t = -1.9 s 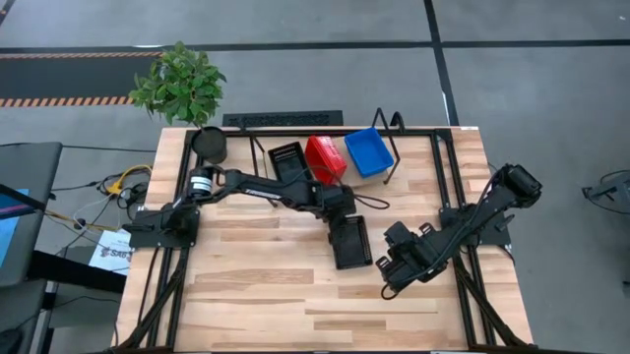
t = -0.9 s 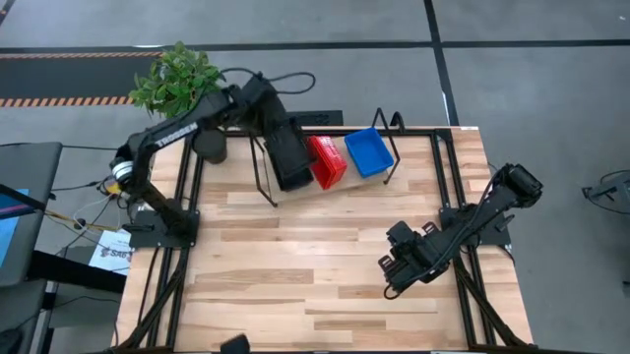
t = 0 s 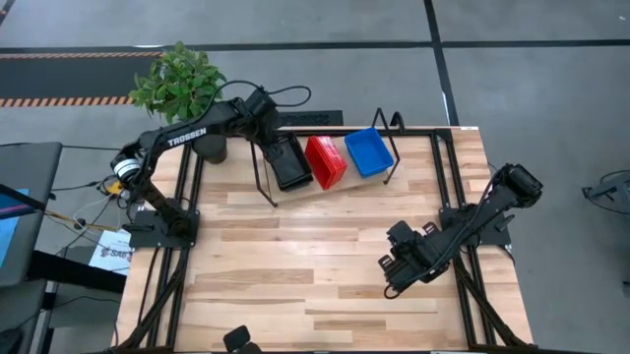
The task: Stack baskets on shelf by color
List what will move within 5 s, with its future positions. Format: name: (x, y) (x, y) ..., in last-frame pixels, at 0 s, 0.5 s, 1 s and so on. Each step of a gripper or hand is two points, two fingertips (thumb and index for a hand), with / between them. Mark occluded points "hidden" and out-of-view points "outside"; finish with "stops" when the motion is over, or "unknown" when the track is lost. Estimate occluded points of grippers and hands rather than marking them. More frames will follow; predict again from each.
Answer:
black basket: (288, 159) (289, 162) (290, 164) (290, 165) (290, 165) (289, 166) (287, 168) (285, 170) (282, 170) (277, 169) (277, 168)
black basket: (290, 166) (290, 166) (290, 166) (290, 166) (290, 166) (289, 167) (287, 169) (285, 171) (282, 171) (277, 170) (277, 169)
human hand: outside outside outside outside outside outside outside (268, 352)/(290, 344) (281, 352)/(302, 347) (298, 352)/(324, 344) (303, 352)/(326, 342)
robot's left gripper: (277, 141)/(277, 141) (277, 141)/(279, 145) (301, 140)/(301, 149) (326, 157)/(322, 165) (328, 156)/(324, 163) (329, 155)/(325, 162) (330, 155)/(329, 157) (338, 147)/(338, 148) (338, 141)/(338, 141) (341, 158)/(341, 158) (339, 160)/(338, 160)

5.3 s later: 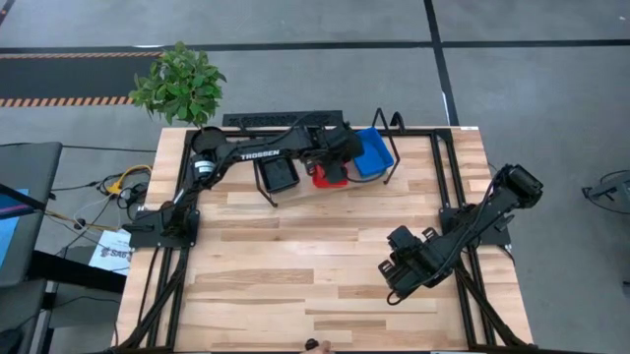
robot's left gripper: (346, 159)/(340, 162) (340, 119)/(338, 125) (251, 109)/(251, 109) (231, 155)/(231, 155) (232, 169)/(232, 169) (234, 169)/(234, 169) (243, 167)/(243, 167) (252, 172)/(252, 172) (253, 164)/(253, 164) (259, 162)/(259, 162) (266, 162)/(266, 162)

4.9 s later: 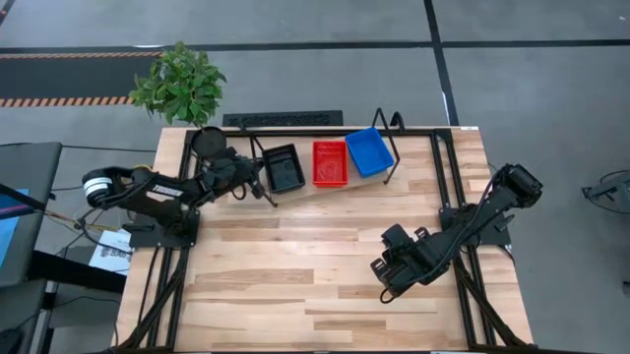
robot's left gripper: (266, 163)/(266, 163) (268, 163)/(268, 163) (265, 169)/(265, 169) (264, 175)/(264, 175) (266, 180)/(266, 180) (267, 181)/(267, 181) (268, 193)/(268, 193) (259, 193)/(259, 193) (229, 163)/(229, 164) (245, 175)/(245, 175) (245, 196)/(245, 196)
robot's right gripper: (387, 252)/(394, 247) (379, 247)/(386, 242) (357, 207)/(364, 202) (345, 189)/(352, 184) (341, 190)/(347, 185) (342, 183)/(348, 179) (340, 185)/(346, 179) (369, 174)/(376, 167) (401, 188)/(407, 182) (409, 189)/(412, 185) (429, 174)/(429, 174)

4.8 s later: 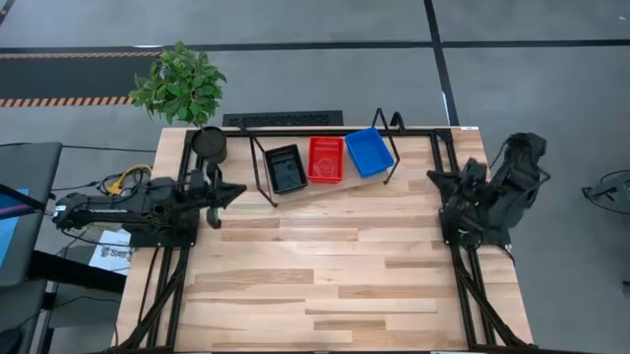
robot's left gripper: (247, 187)/(247, 187) (247, 203)/(247, 203) (248, 191)/(248, 191) (244, 182)/(244, 182) (244, 180)/(244, 180) (239, 181)/(239, 181) (245, 188)/(245, 188) (246, 211)/(246, 211) (246, 204)/(246, 204) stops
robot's right gripper: (426, 174)/(426, 173) (421, 193)/(421, 192) (415, 203)/(415, 203) (417, 197)/(417, 195) (419, 223)/(418, 221) (411, 229)/(410, 227) (399, 223)/(399, 221) (397, 223)/(396, 221) (395, 215)/(394, 213) stops

